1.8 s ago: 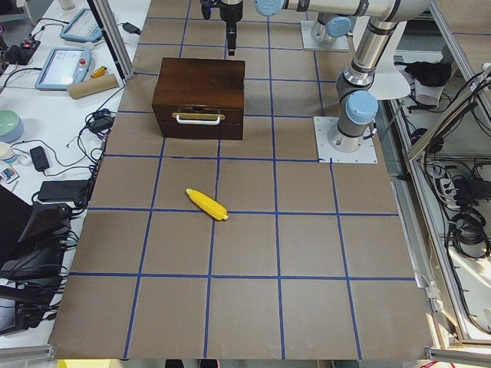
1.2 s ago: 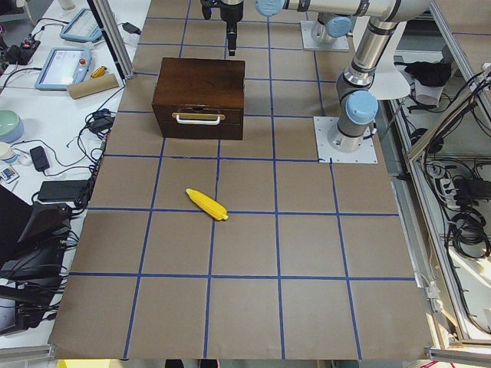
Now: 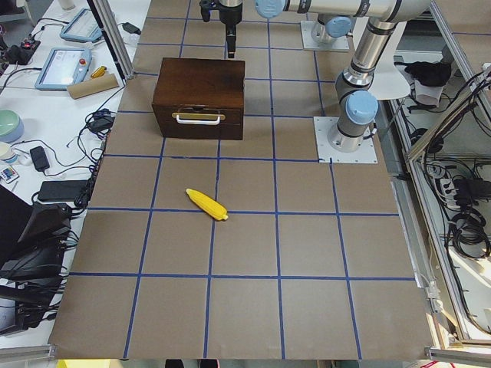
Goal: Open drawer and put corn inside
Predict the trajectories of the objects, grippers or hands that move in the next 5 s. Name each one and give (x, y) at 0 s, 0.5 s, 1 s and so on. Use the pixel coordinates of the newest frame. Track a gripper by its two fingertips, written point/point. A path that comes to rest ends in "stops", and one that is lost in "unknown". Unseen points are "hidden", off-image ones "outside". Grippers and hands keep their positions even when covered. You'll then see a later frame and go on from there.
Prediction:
robot's left gripper: (231, 59)/(231, 43) (228, 68)/(226, 51) (224, 97)/(224, 78) (222, 127)/(222, 107) (209, 152)/(210, 132) (204, 161)/(205, 141) (197, 149)/(199, 128) (195, 142)/(198, 120) stops

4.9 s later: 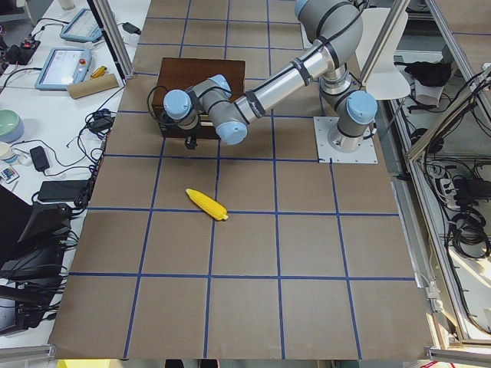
wooden drawer with white handle: (199, 107) (199, 108) (198, 112) (198, 116) (197, 121) (197, 124) (197, 127) (196, 130) stops
robot's left gripper: (196, 144)/(199, 124) (196, 146)/(199, 125) (197, 150)/(200, 129) (199, 157)/(201, 136) (199, 161)/(201, 140) (199, 164)/(201, 143) (201, 168)/(202, 147) (202, 172)/(202, 150) (202, 174)/(202, 152) (202, 178)/(202, 155) (204, 193)/(205, 171)

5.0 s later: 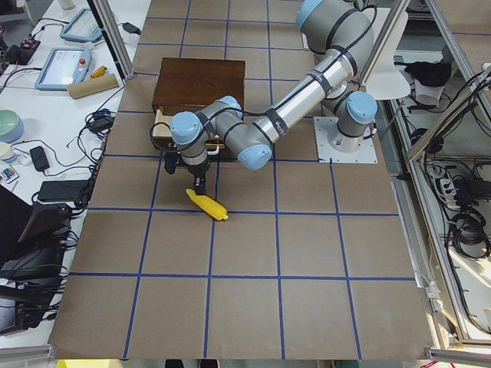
yellow corn cob: (207, 205) (207, 205) (207, 205) (207, 205) (206, 205) (205, 205) (204, 204) (204, 199) (205, 184) (205, 169) (205, 155)
robot's left gripper: (204, 193)/(205, 171) (208, 207)/(212, 186) (210, 214)/(214, 194) (210, 218)/(214, 198) (210, 219)/(215, 199) (211, 217)/(214, 202) (212, 211)/(213, 209) (212, 210)/(212, 209) (210, 200)/(210, 199) (214, 181)/(214, 180) (212, 160)/(212, 159)

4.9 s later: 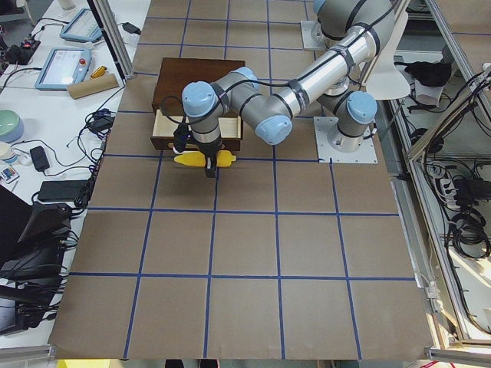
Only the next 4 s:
yellow corn cob: (206, 159) (203, 145) (200, 131) (197, 117) (200, 123) (203, 129) (206, 134) stops
robot's left gripper: (215, 168)/(215, 167) (206, 137)/(206, 136) (204, 123)/(205, 121) (204, 127)/(206, 115) (203, 128)/(206, 110) (206, 111)/(207, 93) (218, 80)/(218, 63) (227, 62)/(228, 47) (228, 60)/(229, 44)

